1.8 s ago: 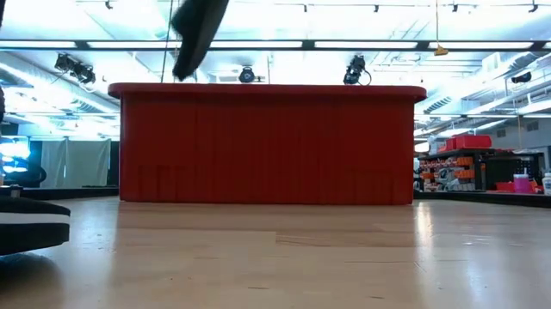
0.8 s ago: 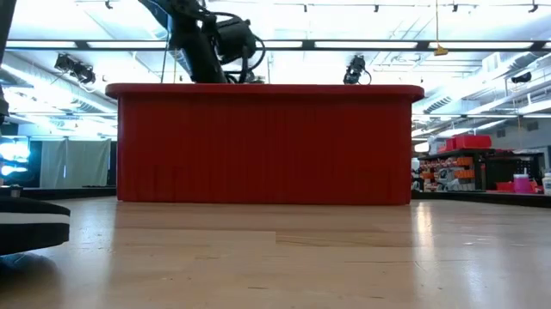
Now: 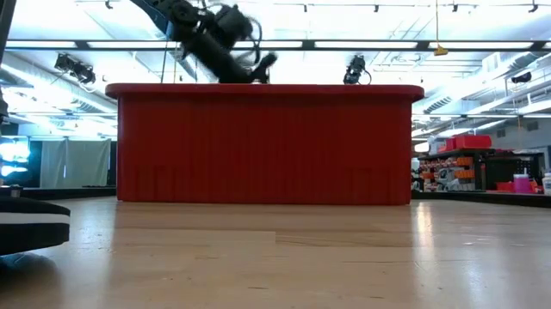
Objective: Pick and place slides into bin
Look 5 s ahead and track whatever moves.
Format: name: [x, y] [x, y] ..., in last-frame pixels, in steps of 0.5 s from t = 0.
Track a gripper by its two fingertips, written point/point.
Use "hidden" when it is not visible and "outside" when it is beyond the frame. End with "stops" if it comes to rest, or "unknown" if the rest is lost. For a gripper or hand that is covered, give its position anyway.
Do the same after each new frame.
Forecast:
black slide sandal: hidden hidden hidden hidden hidden hidden hidden hidden [295, 47] [244, 78] hidden
robot's left gripper: [266, 116]/[279, 103] outside outside outside outside outside outside outside outside outside outside
robot's right gripper: outside outside outside outside outside outside outside outside [294, 36]/[294, 36] [241, 101]/[241, 101] [231, 141]/[231, 141]

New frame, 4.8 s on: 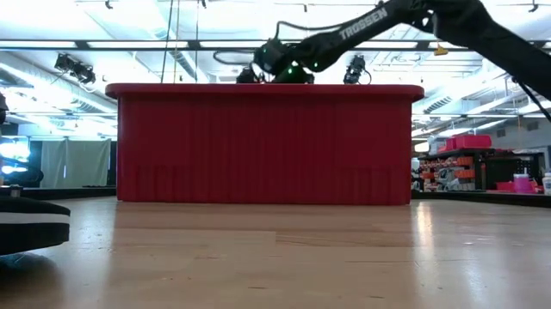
robot's right gripper: [233, 130]/[233, 130] [224, 149]/[224, 149] [221, 144]/[221, 144] [224, 142]/[224, 142] [225, 152]/[226, 152] [218, 148]/[220, 148] [207, 136]/[207, 136] [217, 145]/[218, 143] [221, 146]/[221, 146] [222, 148]/[223, 147] [228, 153]/[229, 151]

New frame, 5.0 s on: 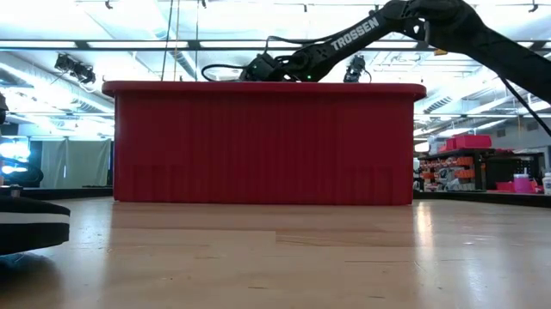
black slide sandal with white stripe: [17, 225] [17, 225] [17, 225] [17, 225] [17, 225] [18, 226] [17, 225] [17, 225] [17, 225] [44, 227] [90, 231]
robot's right gripper: [228, 153]/[229, 151] [264, 112]/[265, 109] outside outside/[334, 8] outside/[351, 11] outside outside stops

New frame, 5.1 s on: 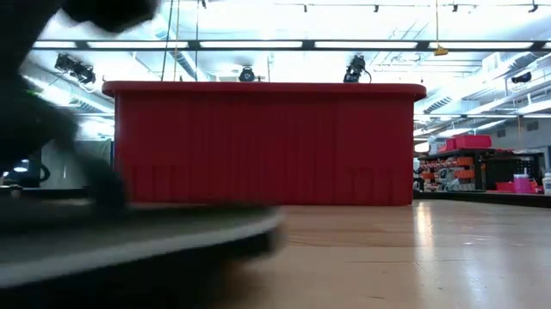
black slide sandal with white stripe: [99, 232] [86, 21] [176, 21] [209, 13] [209, 10] [209, 8] [209, 5] [209, 5] [211, 2] [219, 5] [205, 15]
robot's left gripper: [14, 70]/[17, 69] outside outside outside outside outside outside outside outside outside outside
robot's right gripper: outside outside outside outside/[284, 18] [279, 10]/[280, 29] [271, 23]/[274, 41] [274, 13]/[277, 33] [272, 4]/[276, 25] [268, 6]/[272, 27] [263, 2]/[268, 23] [262, 1]/[263, 10]

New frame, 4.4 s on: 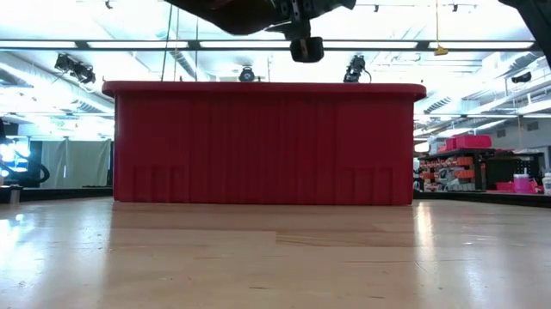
black slide sandal with white stripe: [222, 3] [208, 13] [194, 24] [201, 54] [245, 66] hidden hidden hidden hidden hidden hidden
robot's right gripper: [263, 7]/[268, 27] outside/[264, 14] [262, 6]/[263, 12] [254, 34]/[255, 38] [278, 77]/[279, 80] [265, 130]/[267, 132] [263, 126]/[272, 134] [273, 148]/[287, 156] [280, 112]/[291, 121] outside outside

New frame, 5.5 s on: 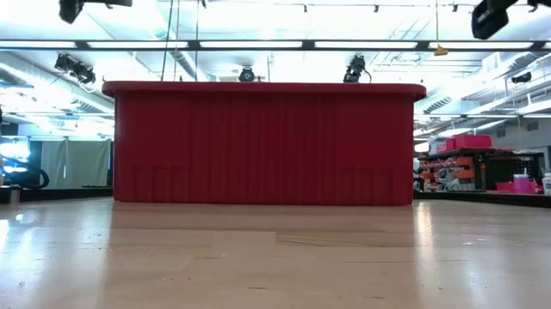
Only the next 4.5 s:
robot's left gripper: [134, 1]/outside [117, 31]/[117, 28] [135, 23]/[134, 20] [135, 42]/[132, 38] [136, 46]/[134, 42] stops
robot's right gripper: outside outside/[450, 3] outside/[445, 11] outside/[444, 16] [461, 3]/[443, 27] [457, 0]/[438, 24] [450, 7]/[430, 31] [439, 71]/[425, 90] [439, 77]/[425, 95] [439, 77]/[425, 95]

